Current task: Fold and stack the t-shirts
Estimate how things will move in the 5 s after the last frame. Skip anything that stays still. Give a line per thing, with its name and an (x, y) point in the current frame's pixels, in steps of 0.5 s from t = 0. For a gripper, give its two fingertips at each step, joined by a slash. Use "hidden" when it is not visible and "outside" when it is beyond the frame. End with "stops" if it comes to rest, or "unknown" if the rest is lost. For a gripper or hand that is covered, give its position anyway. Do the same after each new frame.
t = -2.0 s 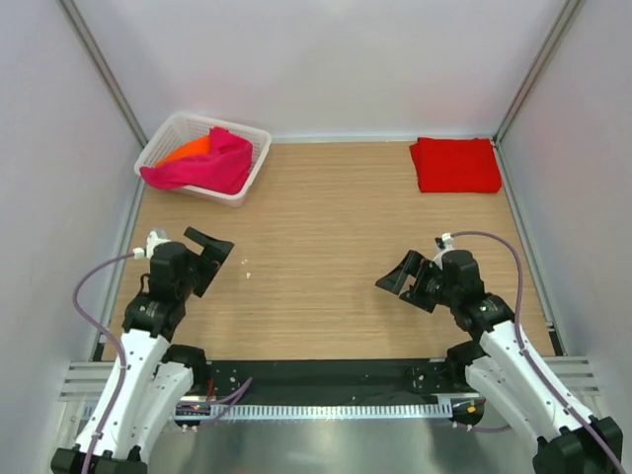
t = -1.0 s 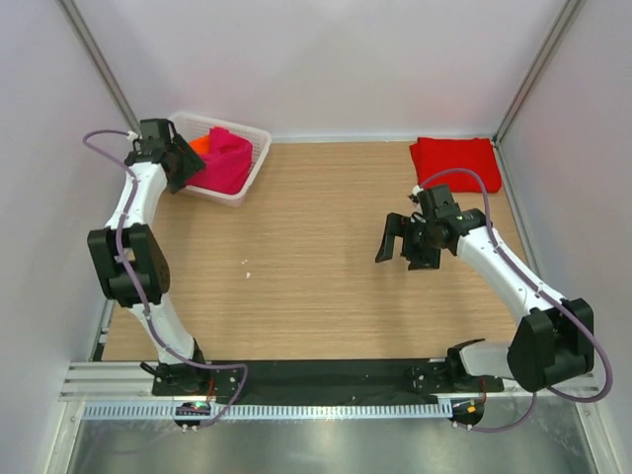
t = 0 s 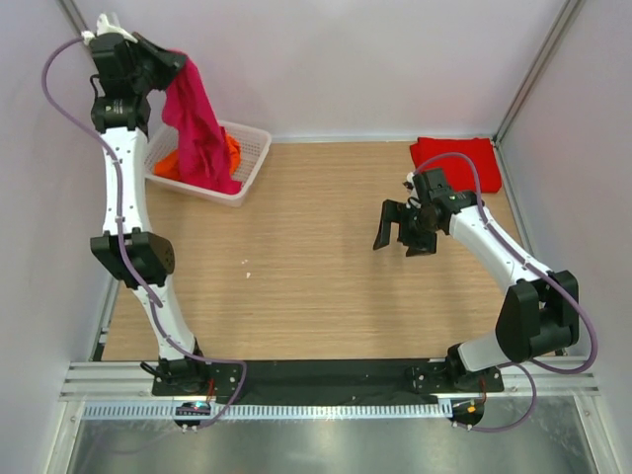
pink t-shirt: (197, 130) (239, 112) (348, 286) (357, 306) (357, 306) (359, 307) (361, 296) (350, 268) (337, 287) (354, 294) (357, 284)
robot's left gripper: (184, 57)/(185, 57) (247, 51)/(247, 51) (291, 205)/(300, 201) (281, 263)/(293, 256) (314, 286)/(330, 278) (315, 315)/(338, 309) (313, 320)/(313, 320) (283, 225)/(283, 225) (265, 266)/(282, 267) (247, 286)/(278, 283) (250, 298)/(275, 289)
robot's right gripper: (376, 248)/(406, 254) (374, 249)/(404, 256) (379, 263)/(409, 270) (372, 291)/(399, 299) (348, 292)/(370, 298) (356, 296)/(356, 296) (364, 287)/(364, 287) (376, 217)/(376, 217) (420, 278)/(421, 278) (432, 276)/(432, 276) (424, 237)/(424, 237)

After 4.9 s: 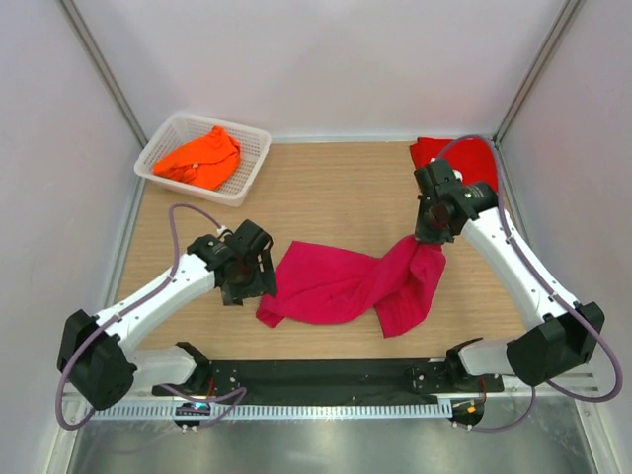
pink t-shirt: (357, 284) (360, 283) (362, 278) (356, 275) (341, 275) (327, 270) (316, 270) (316, 281) (319, 287) (321, 282) (322, 280)
robot's left gripper: (244, 302)/(273, 294) (262, 310)/(287, 302) (283, 297)/(283, 297) (271, 263)/(271, 263) (262, 255)/(262, 255) (240, 235)/(240, 235) (212, 240)/(213, 239) (234, 251)/(235, 251) (249, 268)/(250, 268) (257, 237)/(260, 237) (248, 240)/(257, 239)
robot's right gripper: (424, 242)/(424, 242) (414, 240)/(427, 242) (400, 275)/(425, 280) (405, 268)/(429, 279) (406, 269)/(409, 271) (412, 248)/(412, 248) (436, 236)/(436, 236) (428, 260)/(428, 260) (418, 268)/(418, 268) (395, 241)/(396, 241) (391, 222)/(404, 229)

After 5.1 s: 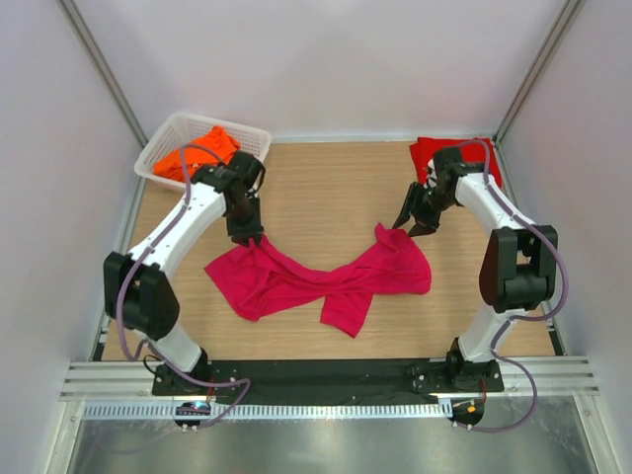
pink t-shirt: (322, 280) (322, 280) (322, 280) (322, 280) (326, 277) (326, 277) (327, 278) (332, 281) (324, 282) (307, 283) (307, 285)
robot's left gripper: (252, 246)/(259, 245) (256, 266)/(263, 264) (256, 267)/(263, 266) (255, 271)/(263, 269) (251, 269)/(256, 267) (251, 268)/(260, 263) (261, 261)/(261, 261) (246, 271)/(247, 271) (256, 252)/(256, 252) (211, 272)/(212, 272) (277, 269)/(277, 269)
robot's right gripper: (395, 228)/(408, 236) (377, 219)/(393, 226) (376, 226)/(385, 227) (381, 224)/(381, 224) (421, 206)/(421, 206) (426, 210)/(426, 210) (427, 211)/(427, 211) (426, 223)/(426, 223) (425, 220)/(425, 220) (423, 228)/(423, 228) (426, 232)/(426, 232)

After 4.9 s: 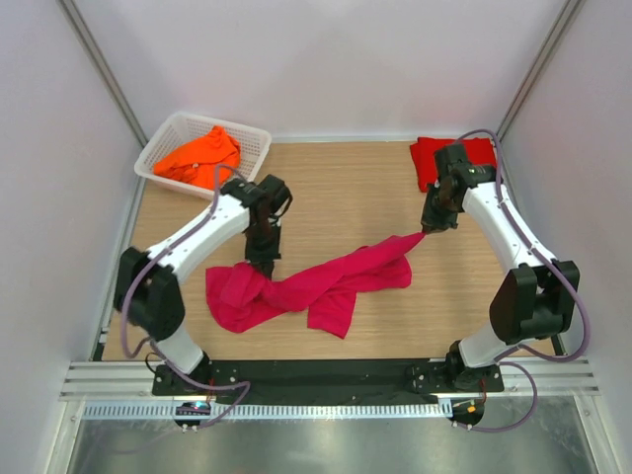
pink t-shirt: (307, 285) (304, 282) (304, 282) (304, 282) (304, 282) (304, 282) (319, 271) (294, 237) (302, 216) (323, 189) (360, 221)
robot's left gripper: (270, 277)/(270, 277) (280, 240)/(286, 241) (259, 251)/(264, 251) (258, 265)/(267, 266) (258, 262)/(262, 263) (259, 258)/(260, 258) (228, 204)/(228, 204) (167, 167)/(168, 167) (148, 149)/(148, 149) (133, 147)/(133, 147) (114, 200)/(114, 200)
robot's right gripper: (426, 232)/(426, 232) (428, 232)/(428, 232) (426, 232)/(426, 232) (425, 232)/(425, 232) (425, 232)/(425, 232) (425, 232)/(425, 232) (429, 188)/(429, 188) (448, 137)/(448, 137) (468, 94)/(468, 94) (527, 45)/(527, 45) outside

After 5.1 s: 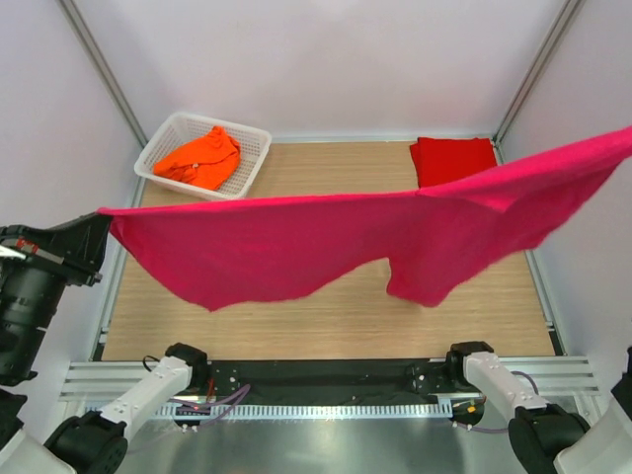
pink t-shirt: (369, 232) (366, 261) (335, 171) (337, 212) (339, 256) (338, 282) (330, 276) (324, 271) (322, 262) (335, 230) (353, 245)
robot's left gripper: (108, 205)/(109, 205) (155, 155)/(155, 155) (142, 121)/(143, 121) (53, 147)/(53, 147) (110, 142)/(110, 141) (207, 199)/(208, 199) (211, 202)/(211, 202) (206, 202)/(207, 202) (190, 183)/(190, 182) (112, 150)/(113, 150) (42, 181)/(42, 181)
robot's right gripper: outside (611, 43)/(611, 43) (554, 40)/(554, 40) outside (625, 47)/(625, 47) (457, 146)/(457, 146) (436, 154)/(436, 154) (440, 173)/(440, 173) (459, 149)/(459, 149) (585, 84)/(585, 84) outside

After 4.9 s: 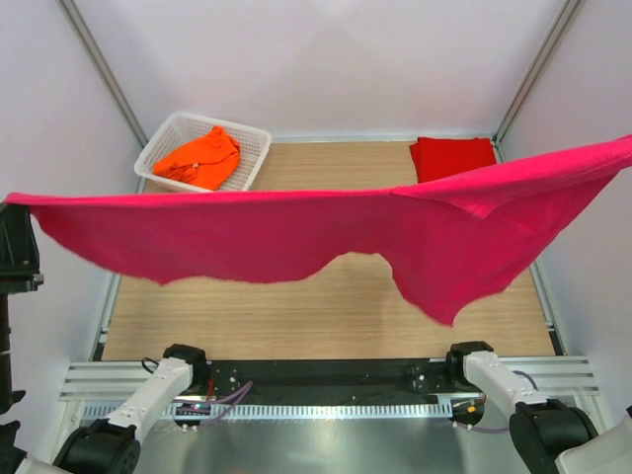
pink t-shirt: (360, 228) (337, 288) (340, 305) (337, 301) (333, 298) (332, 302) (332, 306) (332, 309) stops
robot's left gripper: (25, 185)/(25, 185) (174, 189)/(174, 189) (219, 229)/(219, 229) (219, 221)/(220, 221) (213, 209)/(213, 209) (212, 213)/(212, 213) (215, 224)/(215, 224) (212, 238)/(212, 238) (224, 227)/(225, 227) (228, 235)/(228, 235) (220, 252)/(232, 251)
robot's right gripper: outside (522, 114)/(522, 114) (451, 171)/(451, 171) (442, 170)/(442, 170) (442, 165)/(442, 165) (445, 184)/(445, 184) (443, 217)/(443, 217) (442, 231)/(442, 231) stops

